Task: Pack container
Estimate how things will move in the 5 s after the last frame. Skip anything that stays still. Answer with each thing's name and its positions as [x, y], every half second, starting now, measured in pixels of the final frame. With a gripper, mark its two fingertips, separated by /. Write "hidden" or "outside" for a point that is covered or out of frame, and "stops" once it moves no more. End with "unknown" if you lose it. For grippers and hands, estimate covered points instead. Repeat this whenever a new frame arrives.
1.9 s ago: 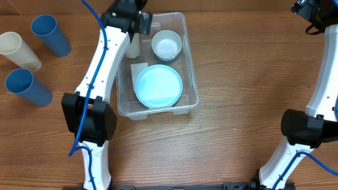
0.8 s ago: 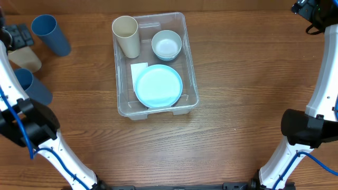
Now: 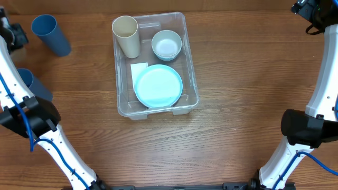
cream cup: [7, 43] hidden hidden [125, 29] [125, 30] stops
robot's left gripper: [19, 42]/[19, 42] outside [140, 13]/[140, 13] [129, 25]/[129, 25] [128, 19]/[128, 19] [131, 27]/[131, 27] [127, 20]/[137, 22] [112, 13]/[130, 15] [44, 18]/[73, 14] [36, 18]/[67, 13] [40, 21]/[66, 19]

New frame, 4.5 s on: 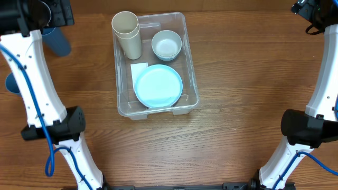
blue cup: [51, 35] [51, 36] [50, 36] [50, 37] [91, 39] [133, 40] [136, 48] [129, 56] [130, 55] [133, 56] [133, 56]
robot's left gripper: [36, 18]/[67, 13] [40, 21]/[66, 19] [53, 28]/[67, 27] [60, 29]/[61, 29] [66, 10]/[66, 10] [146, 29]/[146, 29] [147, 45]/[147, 45] [139, 52]/[139, 53] [138, 50]/[139, 51] [132, 39]/[143, 43] [103, 32]/[118, 35]

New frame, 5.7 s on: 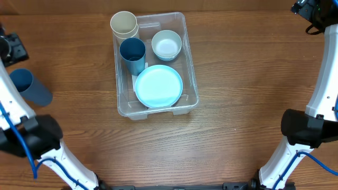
blue cup: [29, 87] [26, 84] [24, 82] [29, 76] [62, 55] [94, 35] [116, 27] [123, 38] [129, 48] [132, 52] [132, 52]
robot's left gripper: [11, 65]/[26, 59] [26, 73]/[38, 68] [32, 69]/[32, 69] [35, 75]/[36, 74] [41, 68]/[41, 68] [68, 20]/[68, 20] [124, 36]/[124, 36] [135, 44]/[135, 44] [127, 43]/[135, 46] [123, 40]/[139, 46] [103, 29]/[134, 39]

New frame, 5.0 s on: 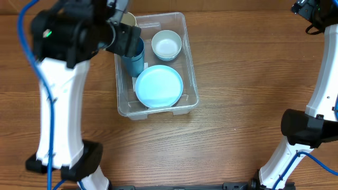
robot's left gripper: [105, 30]/[135, 39] [96, 36]/[132, 46] [57, 40]/[99, 44] [64, 44]/[102, 50] [80, 95]/[113, 99] [87, 109]/[116, 113] stops
robot's right gripper: [301, 8]/[330, 24] [301, 8]/[330, 24] [301, 8]/[330, 24] [301, 8]/[330, 24] [301, 8]/[330, 24] [301, 8]/[330, 24] [301, 8]/[330, 24] [300, 8]/[329, 24] outside/[310, 7] [265, 57]/[293, 69] [251, 94]/[275, 101]

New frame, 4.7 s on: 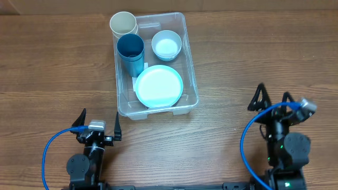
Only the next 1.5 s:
robot's right gripper: [258, 82]/[284, 91] [251, 98]/[274, 104] [245, 104]/[271, 106] [245, 104]/[272, 106]

